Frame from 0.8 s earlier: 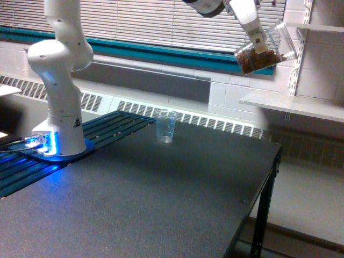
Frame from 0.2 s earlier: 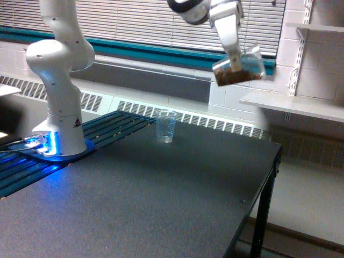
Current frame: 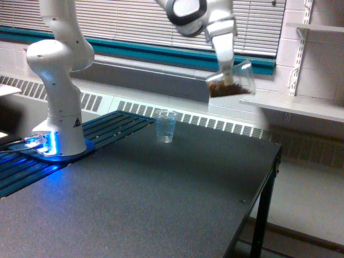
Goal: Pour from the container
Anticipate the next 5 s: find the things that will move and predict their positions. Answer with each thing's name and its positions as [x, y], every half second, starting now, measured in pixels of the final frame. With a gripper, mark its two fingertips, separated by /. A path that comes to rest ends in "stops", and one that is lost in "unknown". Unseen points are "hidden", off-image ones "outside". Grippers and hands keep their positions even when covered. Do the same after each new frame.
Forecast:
clear plastic cup: [231, 80] [206, 100] [198, 98] [189, 97] [176, 97] [171, 94] [167, 93] [163, 93] [160, 94] [157, 94] [155, 95]
pile of brown almonds: [226, 90] [202, 108] [195, 105] [186, 104] [174, 103] [169, 100] [165, 99] [161, 99] [157, 99] [155, 99] [153, 100]
gripper: [230, 84]/[230, 84] [206, 103]/[206, 103] [200, 101]/[199, 101] [189, 100]/[188, 100] [176, 100]/[175, 101] [171, 96]/[170, 97] [167, 95]/[167, 96] [162, 95]/[162, 96] [160, 96]/[159, 96] [159, 97]/[158, 97] [155, 97]/[155, 98]

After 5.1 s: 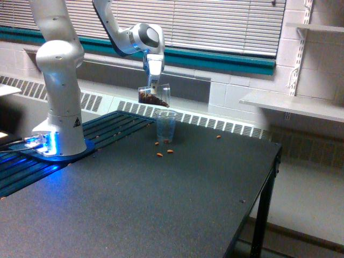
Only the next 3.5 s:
pile of brown almonds: [152, 100] [151, 100] [151, 101] [151, 103] [157, 114] [164, 126] [166, 131] [167, 134]

